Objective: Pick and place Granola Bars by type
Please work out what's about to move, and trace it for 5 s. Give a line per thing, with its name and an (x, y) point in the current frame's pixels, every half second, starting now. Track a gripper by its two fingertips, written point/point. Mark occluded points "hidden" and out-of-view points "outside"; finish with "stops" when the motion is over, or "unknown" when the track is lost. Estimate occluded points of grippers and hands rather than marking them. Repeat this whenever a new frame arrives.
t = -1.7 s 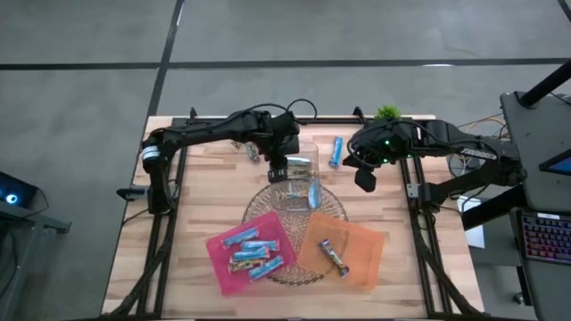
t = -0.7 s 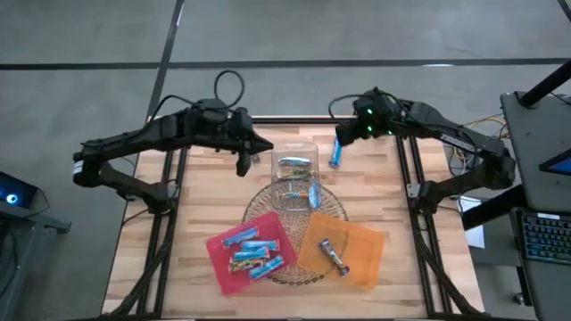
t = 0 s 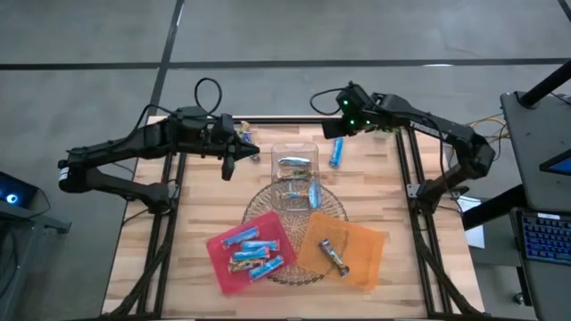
blue granola bar: (335, 152) (335, 152) (335, 152) (335, 152) (335, 152) (335, 152) (335, 152) (336, 152) (338, 150) (341, 141) (342, 148)
robot's right gripper: (334, 132)/(334, 132) (335, 130)/(336, 130) (331, 127)/(334, 126) (333, 121)/(345, 120) (336, 129)/(350, 130) (336, 147)/(349, 147) (335, 151)/(347, 151) (332, 156)/(344, 156) (336, 156)/(341, 155) (339, 144)/(341, 144) (342, 151)/(344, 151)

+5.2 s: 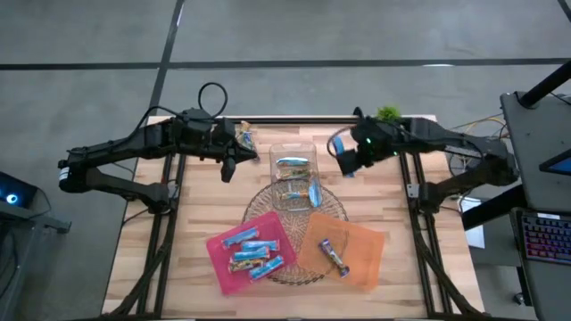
blue granola bar: (343, 156) (337, 190) (342, 232) (351, 250) (355, 256) stops
robot's left gripper: (256, 156)/(256, 156) (256, 156)/(256, 156) (256, 156)/(256, 156) (256, 156)/(256, 156) (256, 156)/(256, 156) (255, 152)/(256, 156) (245, 131)/(252, 140) (237, 122)/(246, 129) (237, 117)/(246, 123) (237, 123)/(246, 129) (238, 122)/(248, 127)
robot's right gripper: (344, 162)/(345, 162) (341, 197)/(342, 196) (345, 240)/(346, 238) (350, 251)/(352, 248) (349, 249)/(355, 242) (344, 231)/(349, 223) (342, 221)/(347, 214) stops

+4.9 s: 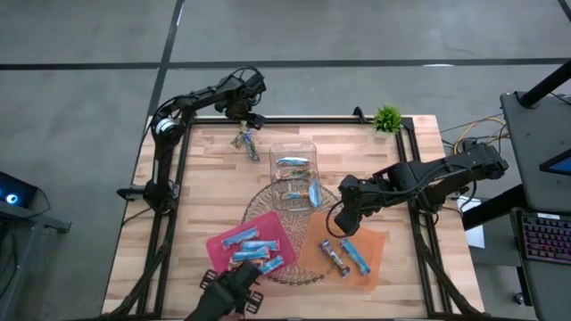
green and gold granola bar: (241, 135) (241, 135) (241, 135) (240, 135) (240, 134) (239, 133) (240, 129) (256, 127) (278, 147) (287, 160) (287, 172)
robot's left gripper: (238, 121)/(248, 126) (240, 125)/(250, 129) (240, 126)/(249, 129) (242, 128)/(246, 129) (242, 128)/(245, 129) (242, 126)/(244, 127) (240, 123)/(241, 124) (261, 115)/(263, 116) (294, 145)/(295, 146) (300, 161)/(301, 162) (303, 170)/(304, 172)
robot's right gripper: (342, 217)/(348, 210) (344, 217)/(350, 210) (344, 217)/(350, 210) (344, 216)/(350, 209) (344, 216)/(350, 209) (344, 215)/(350, 209) (344, 215)/(350, 209) (346, 214)/(351, 207) (352, 207)/(357, 202) stops

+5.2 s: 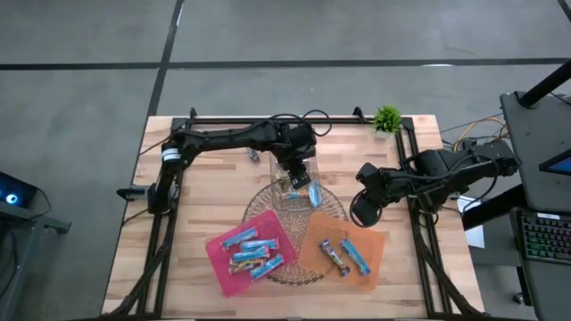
robot's left gripper: (302, 174)/(303, 175) (303, 174)/(304, 175) (302, 172)/(305, 177) (300, 171)/(303, 177) (297, 173)/(297, 173) (289, 142)/(289, 142) (281, 129)/(281, 129) (270, 138)/(270, 138) (254, 144)/(254, 144) (248, 126)/(248, 126) (245, 131)/(255, 130)
robot's right gripper: (354, 206)/(358, 202) (354, 206)/(358, 202) (354, 206)/(357, 202) (354, 206)/(357, 202) (354, 204)/(357, 201) (354, 202)/(356, 200) (356, 191)/(356, 191) (389, 167)/(389, 167) (398, 163)/(398, 163) (391, 164)/(391, 164) (391, 164)/(391, 164)

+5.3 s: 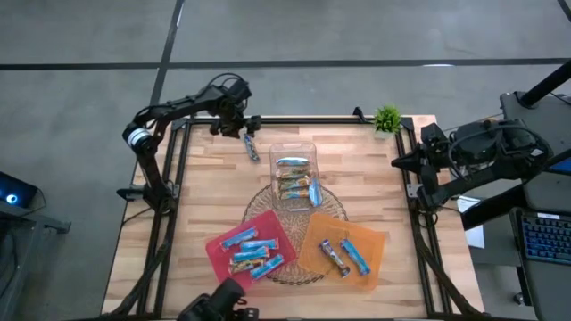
dark blue and gold granola bar: (251, 147) (251, 147) (251, 147) (250, 147) (249, 145) (250, 143) (261, 138) (276, 147) (299, 176) (319, 204) (332, 229)
robot's left gripper: (240, 138)/(253, 137) (241, 134)/(254, 133) (243, 141)/(256, 141) (244, 145)/(255, 144) (247, 145)/(251, 145) (247, 142)/(250, 142) (253, 130)/(256, 130) (278, 142)/(282, 143) (304, 176)/(307, 178) (320, 201)/(322, 203) (334, 227)/(337, 228)

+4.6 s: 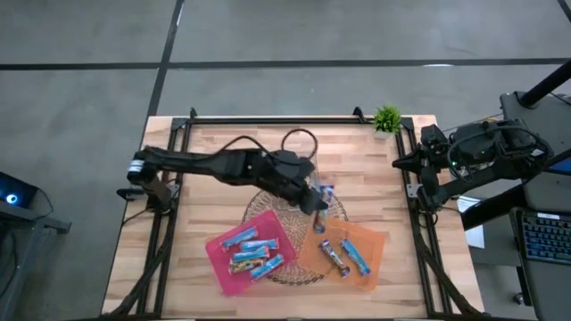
dark blue and gold granola bar: (323, 209) (334, 235) (331, 241) (326, 244) (325, 244) (325, 246) (320, 250) (315, 250) stops
robot's left gripper: (324, 206)/(326, 207) (335, 231)/(337, 233) (331, 239)/(334, 241) (325, 242)/(327, 244) (323, 242)/(326, 244) (326, 241)/(329, 244) (326, 241)/(332, 245) (327, 242)/(330, 245) (329, 242)/(329, 242) (318, 223)/(318, 223) (265, 176)/(264, 176)
robot's right gripper: (392, 165)/(392, 165) (392, 165)/(392, 165) (392, 165)/(392, 165) (393, 164)/(393, 164) (393, 164)/(393, 164) (393, 164)/(393, 164) (392, 164)/(393, 164) (393, 164)/(393, 164) (392, 164)/(392, 164) (387, 152)/(387, 152) (380, 152)/(380, 152)

